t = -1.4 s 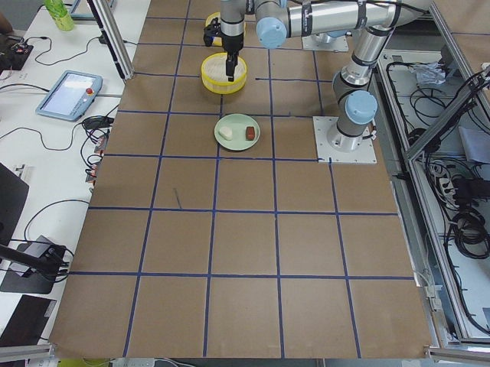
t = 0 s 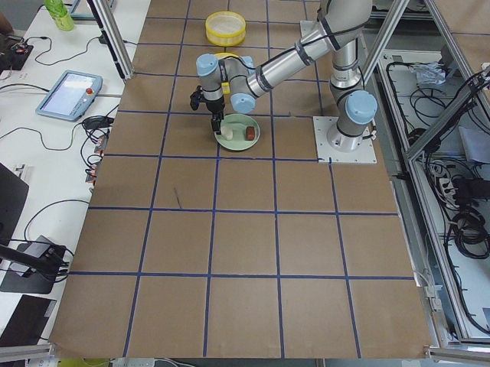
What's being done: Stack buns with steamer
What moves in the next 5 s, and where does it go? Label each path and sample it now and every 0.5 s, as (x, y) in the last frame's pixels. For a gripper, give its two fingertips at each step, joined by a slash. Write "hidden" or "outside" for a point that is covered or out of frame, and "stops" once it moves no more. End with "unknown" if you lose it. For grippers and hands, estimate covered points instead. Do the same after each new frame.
white bun: (226, 133) (225, 133) (225, 125) (224, 98) (223, 72) (224, 62) (220, 64) (217, 65) stops
robot's left gripper: (220, 134)/(222, 120) (225, 136)/(227, 127) (221, 130)/(221, 129) (215, 108)/(215, 107) (219, 71)/(218, 69) (219, 60)/(219, 58) (218, 66)/(216, 52) (216, 67)/(216, 51) (211, 83)/(214, 69) (225, 120)/(229, 104) (239, 138)/(242, 121)
robot's right gripper: outside outside outside outside outside outside (232, 5)/outside (231, 14)/(231, 5) (229, 19)/(229, 12) (229, 20)/(229, 17) (227, 16)/(227, 15)

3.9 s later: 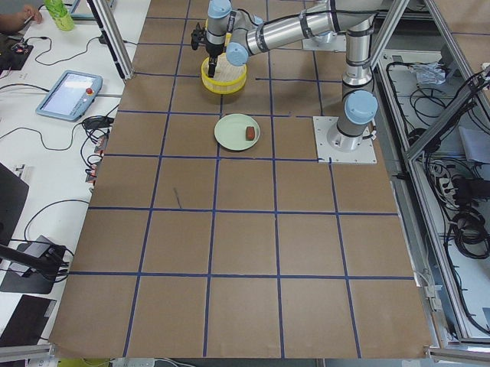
brown bun: (250, 133) (250, 133) (250, 133) (250, 133) (249, 134) (245, 130) (232, 113) (225, 102) (224, 101) (224, 100) (226, 88)
yellow steamer tier: (226, 28) (225, 27) (225, 25) (223, 30) (219, 41) (217, 51) (220, 58) (222, 62) stops
robot's left gripper: (211, 79)/(213, 64) (222, 114)/(226, 98) (237, 137)/(240, 120) (244, 139)/(246, 123) (247, 139)/(247, 133) (240, 134)/(240, 132) (225, 115)/(225, 114) (220, 103)/(220, 101) (220, 102)/(220, 100) (219, 102)/(220, 100) (220, 92)/(220, 91)
robot's right gripper: (229, 18)/(229, 11) (229, 20)/(229, 16) (228, 17)/(228, 16) (223, 14)/(223, 14) (220, 27)/(220, 26) (221, 40)/(221, 39) (224, 45)/(224, 44) (226, 48)/(226, 47) (227, 49)/(227, 48) (227, 50)/(227, 46) (222, 33)/(224, 23)

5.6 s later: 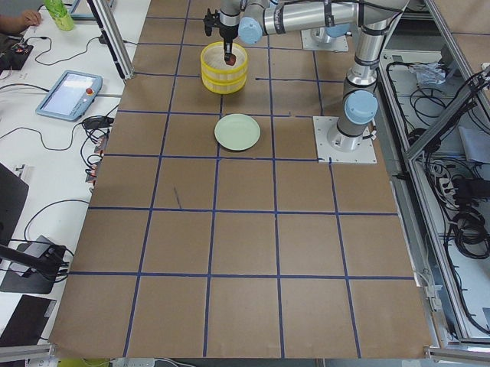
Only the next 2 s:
robot's left gripper: (226, 61)/(226, 59) (221, 58)/(221, 56) (220, 57)/(220, 54) (220, 60)/(220, 46) (216, 63)/(219, 49)

